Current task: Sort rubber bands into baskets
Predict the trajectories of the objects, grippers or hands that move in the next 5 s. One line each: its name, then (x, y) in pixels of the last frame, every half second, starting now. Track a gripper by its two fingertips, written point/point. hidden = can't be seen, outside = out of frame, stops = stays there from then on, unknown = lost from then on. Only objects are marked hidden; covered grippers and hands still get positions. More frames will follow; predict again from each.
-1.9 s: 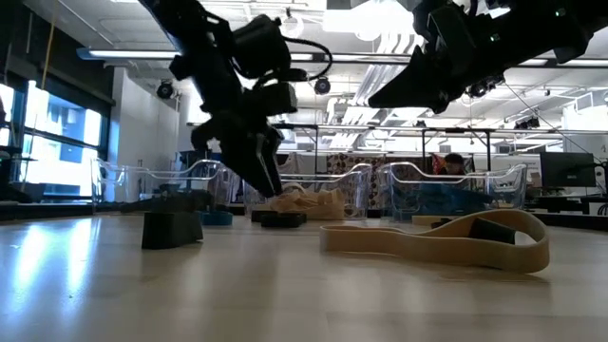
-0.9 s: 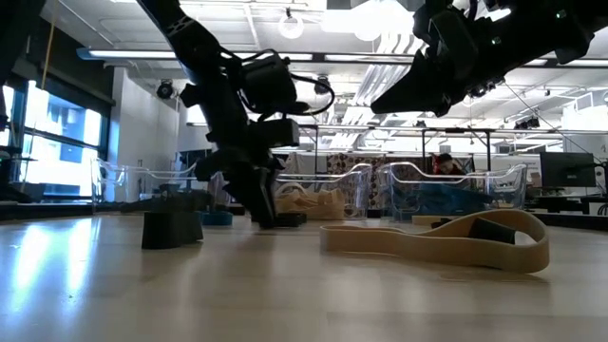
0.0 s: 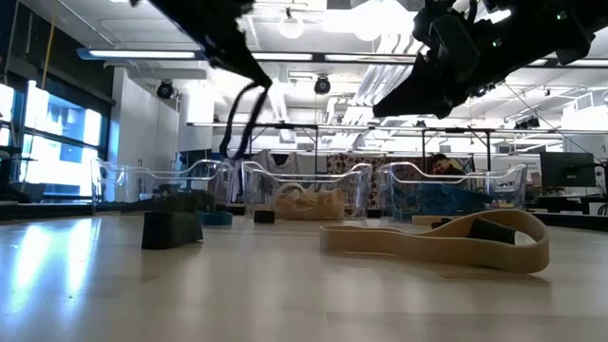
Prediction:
black rubber band: (244, 121) (168, 98) (156, 141) (150, 180) (156, 194) stops
robot's left gripper: (267, 82)/(267, 82) (203, 71)/(203, 71) (187, 119)/(187, 119) (172, 158)/(172, 158) (180, 193)/(180, 193) (183, 191)/(187, 191) (193, 149)/(197, 148) (214, 115)/(207, 110) (265, 111)/(248, 110) (312, 169)/(289, 172) (348, 211)/(316, 220)
robot's right gripper: (374, 113)/(374, 113) (373, 112)/(373, 112) (373, 111)/(373, 111) (373, 111)/(373, 111) (373, 111)/(373, 111) (373, 111)/(373, 111) (373, 111)/(373, 111) (376, 113)/(376, 113) (391, 117)/(390, 118) stops

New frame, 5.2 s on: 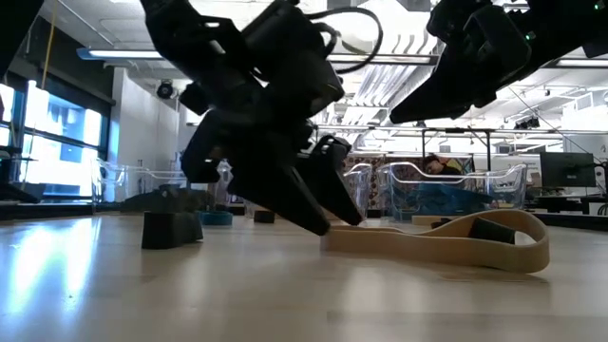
tan rubber band: (436, 241) (421, 225) (407, 208) (348, 95) (316, 122) (308, 168) (295, 189) (295, 197) stops
black rubber band: (479, 235) (473, 237) (467, 240) (457, 240) stops
robot's left gripper: (359, 222)/(326, 230) (355, 236)/(327, 241) (337, 224)/(336, 224) (323, 78)/(323, 78) (300, 104)/(300, 104) (301, 150)/(301, 150) (296, 177)/(296, 177) (306, 173)/(309, 172) (319, 138)/(319, 136) (296, 95)/(290, 87) (288, 93)/(281, 81)
robot's right gripper: (392, 116)/(392, 119) (393, 118)/(393, 121) (394, 120)/(394, 123) (395, 121)/(394, 123) (394, 119)/(393, 122) (393, 119)/(393, 122) (392, 119)/(392, 122) (392, 120)/(393, 123) (412, 115)/(410, 123) (606, 91)/(590, 114) outside

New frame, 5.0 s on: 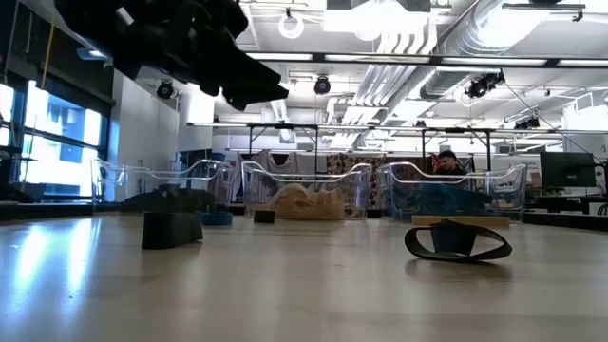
black rubber band: hidden hidden hidden hidden (366, 48) (327, 25) (316, 14) (318, 16) (270, 43) (226, 92) (198, 142)
robot's left gripper: (288, 93)/(281, 81) (287, 86)/(277, 72) (287, 86)/(277, 72) (288, 73)/(276, 61) (295, 41)/(284, 30) (305, 11)/outside (316, 13)/(309, 1) (312, 8)/(311, 7) (271, 37)/(271, 37) (221, 99)/(221, 99) (193, 140)/(193, 140)
robot's right gripper: outside outside outside (522, 99)/(521, 99) (344, 46)/(344, 46) (326, 32)/(326, 32) (318, 23)/(318, 23) (324, 29)/(324, 30) (340, 52)/(344, 54) (351, 65)/(354, 65) (339, 126)/(339, 126)

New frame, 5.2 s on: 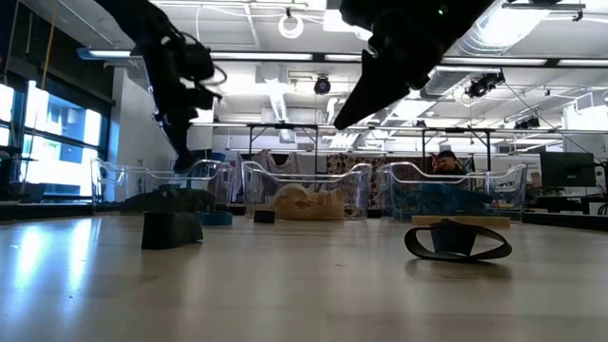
black rubber band: (186, 162) (161, 193) (164, 194) stops
robot's left gripper: (183, 156)/(183, 156) (160, 185)/(160, 185) (178, 170)/(177, 172) (176, 130)/(170, 130) (96, 74)/(56, 52) outside outside outside outside outside (199, 76)/(199, 76)

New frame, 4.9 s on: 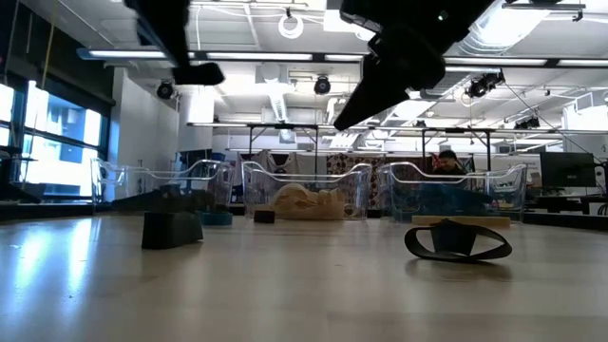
black rubber band: (198, 74) (197, 117) (180, 162) (175, 185) (175, 190) stops
blue rubber band: (215, 219) (215, 219) (215, 219) (215, 219) (215, 219) (215, 219) (215, 219) (215, 219) (219, 206) (244, 172) (278, 132)
robot's left gripper: (184, 71)/(184, 71) (193, 114)/(193, 114) (173, 161)/(173, 161) (170, 178)/(170, 179) (185, 147)/(187, 147) (207, 130)/(204, 125) (213, 156)/(208, 155) (217, 203)/(214, 207) (215, 222)/(212, 225) (255, 137)/(255, 137) (297, 70)/(297, 70)
robot's right gripper: (338, 127)/(338, 127) (335, 131)/(335, 131) (335, 133)/(335, 133) (335, 133)/(335, 133) (335, 129)/(335, 129) (336, 128)/(336, 128) (337, 129)/(337, 129) (340, 133)/(340, 133) (340, 136)/(340, 136) (320, 145)/(322, 145) (304, 110)/(316, 113)

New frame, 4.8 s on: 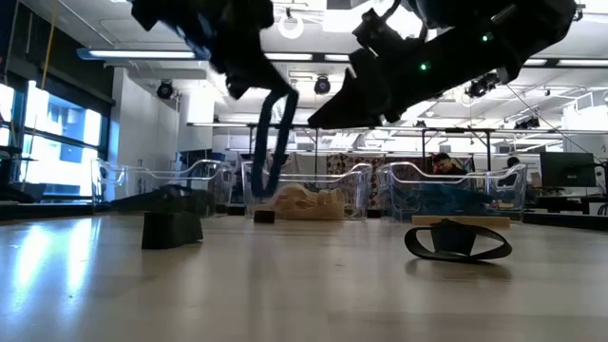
blue rubber band: (274, 142) (285, 117) (312, 118) (368, 110) (431, 138) (432, 171) (438, 188) (439, 192) (439, 192) (439, 192) hidden
dark rubber band: (453, 237) (453, 237) (453, 237) (453, 237) (453, 237) (453, 237) (453, 237) (453, 237) (453, 237) (446, 234) (415, 221)
robot's left gripper: (287, 93)/(287, 93) (302, 58)/(302, 58) (301, 59)/(300, 52) (290, 97)/(288, 87) (277, 117)/(273, 104) (263, 127)/(256, 114) (254, 140)/(251, 128) (258, 136)/(256, 130) (261, 129)/(261, 129) (263, 124)/(263, 124) (268, 117)/(268, 116)
robot's right gripper: (310, 124)/(321, 127) (293, 80)/(300, 86) (299, 93)/(300, 93) (355, 73)/(355, 73) (417, 111)/(417, 111) (430, 161)/(430, 161) (428, 163)/(439, 159) (429, 133)/(435, 135) (462, 129)/(442, 139) (456, 237)/(430, 237) (395, 201)/(394, 201)

